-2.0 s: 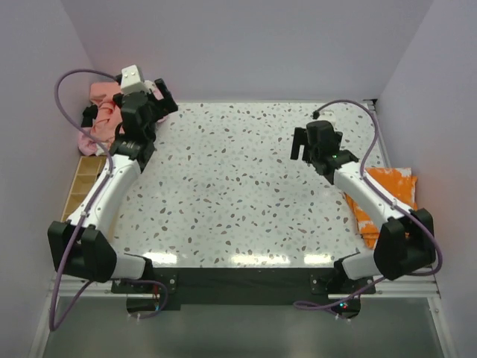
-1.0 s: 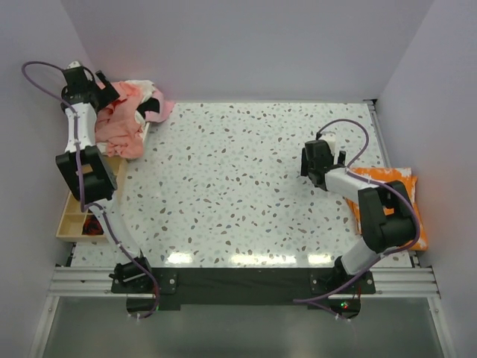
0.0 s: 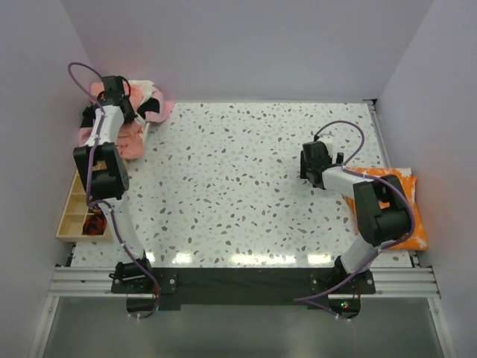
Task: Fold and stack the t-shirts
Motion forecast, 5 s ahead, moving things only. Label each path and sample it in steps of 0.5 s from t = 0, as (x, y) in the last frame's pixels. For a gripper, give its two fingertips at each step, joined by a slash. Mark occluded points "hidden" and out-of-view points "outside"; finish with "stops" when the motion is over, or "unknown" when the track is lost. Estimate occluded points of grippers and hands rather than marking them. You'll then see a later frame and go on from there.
salmon pink t-shirt: (118, 120) (121, 112) (161, 95) (230, 157) (248, 203) (247, 200) (249, 198) (283, 182) (301, 177) (303, 164) (303, 164)
robot's left gripper: (129, 121)/(129, 121) (121, 96)/(121, 96) (146, 48)/(146, 48) (235, 130)/(235, 130) (213, 154)/(229, 158) (206, 165)/(220, 167) (211, 169)/(211, 169) (187, 117)/(204, 121) (224, 173)/(241, 176) (264, 186)/(276, 188) (280, 177)/(283, 178)
robot's right gripper: (311, 172)/(335, 174) (311, 171)/(335, 173) (311, 170)/(335, 172) (315, 166)/(340, 170) (291, 148)/(316, 148) (284, 194)/(306, 192) (298, 180)/(298, 180) (335, 133)/(335, 133) (312, 122)/(312, 122) (324, 99)/(324, 99) (322, 100)/(322, 100)

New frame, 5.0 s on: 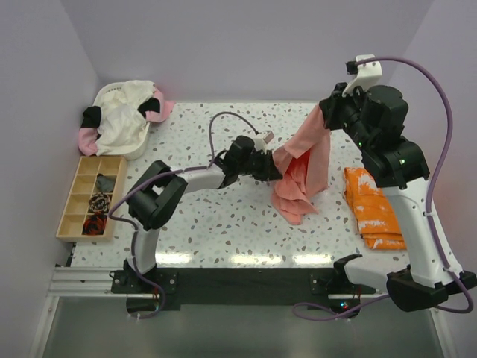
salmon pink t-shirt: (303, 164) (289, 159) (222, 120) (251, 143) (249, 171) (249, 204) (257, 195) (256, 182) (256, 183) (253, 181) (246, 176)
robot's left gripper: (281, 177)/(282, 177) (247, 132)/(247, 132) (173, 75)/(173, 75) (186, 107)/(187, 107) (173, 142)/(173, 142) (189, 135)/(189, 135) (204, 155)/(204, 155) (180, 127)/(201, 127) (190, 157)/(210, 156) (207, 156)/(207, 156) (189, 114)/(189, 114)
robot's right gripper: (322, 101)/(322, 101) (331, 113)/(331, 113) (331, 114)/(331, 114) (328, 117)/(328, 117) (364, 152)/(364, 152) (348, 128)/(348, 128) (304, 133)/(304, 133) (302, 112)/(326, 113) (296, 140)/(320, 144) (294, 167)/(303, 168) (300, 181)/(304, 182)

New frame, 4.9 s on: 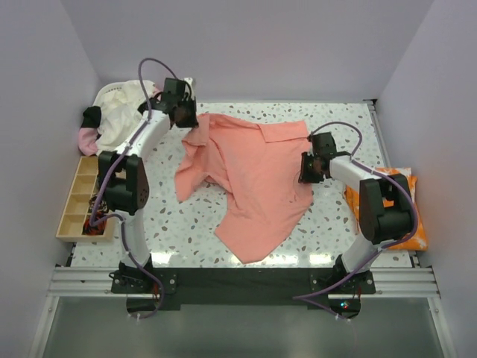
salmon pink t-shirt: (249, 177) (238, 172) (238, 172) (241, 172) (241, 172) (242, 173) (252, 188) stops
robot's left gripper: (196, 125)/(196, 125) (159, 132)/(179, 134) (175, 144)/(198, 145) (178, 163)/(201, 163) (181, 162)/(203, 163) (179, 160)/(201, 162) (179, 163)/(201, 164) (184, 172)/(205, 173) (187, 161)/(207, 163) (182, 151)/(201, 154) (186, 155)/(192, 156)
robot's right gripper: (299, 181)/(303, 181) (298, 182)/(309, 183) (277, 185)/(296, 185) (264, 214)/(282, 213) (248, 215)/(264, 212) (251, 216)/(266, 215) (283, 231)/(302, 231) (283, 226)/(302, 226) (279, 225)/(298, 223) (273, 226)/(292, 224) (272, 225)/(290, 223)

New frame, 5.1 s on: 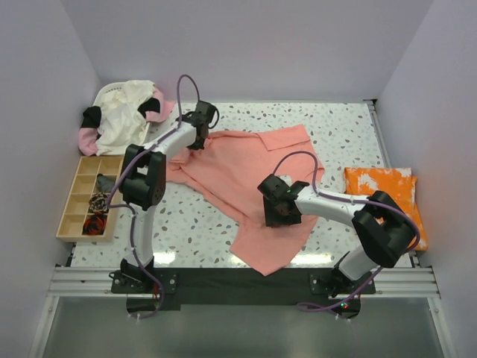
salmon pink t-shirt: (252, 188) (250, 186) (248, 185) (247, 184) (247, 184) (246, 184) (243, 186) (241, 187) (241, 187) (241, 189) (241, 193)
robot's left gripper: (189, 147)/(190, 147) (187, 115)/(187, 115) (155, 113)/(171, 116) (165, 152)/(184, 151) (173, 169)/(191, 167) (180, 176)/(195, 172) (172, 210)/(188, 202) (161, 217)/(178, 207) (178, 205)/(193, 197) (178, 221)/(194, 212) (170, 230)/(187, 221)
robot's right gripper: (271, 225)/(289, 223) (272, 226)/(288, 225) (270, 223)/(286, 222) (265, 190)/(281, 188) (268, 181)/(285, 180) (271, 184)/(288, 182) (277, 186)/(294, 184) (280, 190)/(297, 188) (277, 170)/(294, 169) (278, 176)/(294, 176) (290, 183)/(307, 184)

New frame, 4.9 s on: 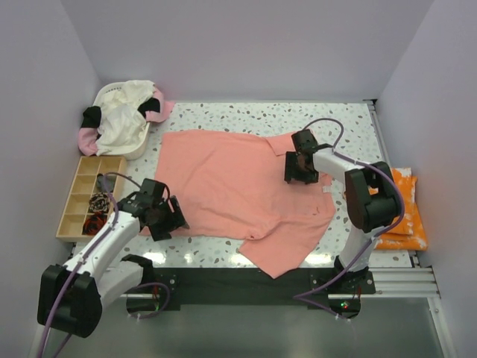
robot's left gripper: (171, 236)/(188, 227) (171, 150)/(194, 141) (168, 137)/(187, 131) (158, 128)/(177, 123) (163, 134)/(177, 131) (165, 133)/(165, 133) (166, 133)/(166, 133) (167, 135)/(174, 133) (171, 136)/(171, 136) (169, 127)/(169, 127) (170, 135)/(170, 135)
robot's right gripper: (289, 181)/(306, 183) (295, 150)/(315, 154) (306, 138)/(321, 146) (313, 136)/(327, 144) (311, 140)/(321, 145) (314, 142)/(314, 142) (314, 139)/(314, 139) stops

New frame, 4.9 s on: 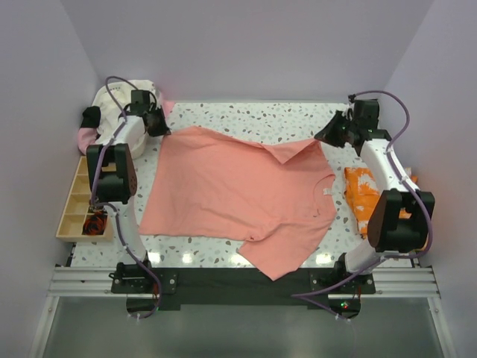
salmon pink t-shirt: (240, 195) (240, 200) (240, 204) stops
robot's left gripper: (169, 133)/(169, 133) (168, 146)/(168, 146) (160, 151)/(170, 148) (165, 145)/(177, 141) (176, 151)/(188, 147) (183, 152)/(183, 152) (184, 153)/(184, 153) (179, 152)/(179, 152) (178, 169)/(178, 169) (169, 176)/(180, 174) (168, 158)/(183, 155)
robot's right gripper: (316, 137)/(316, 137) (318, 151)/(318, 151) (317, 179)/(317, 179) (317, 179)/(317, 179) (317, 182)/(317, 182) (316, 182)/(316, 182) (317, 182)/(317, 182) (329, 172)/(329, 172) (327, 179)/(327, 179) (320, 193)/(331, 200) (317, 179)/(329, 186)

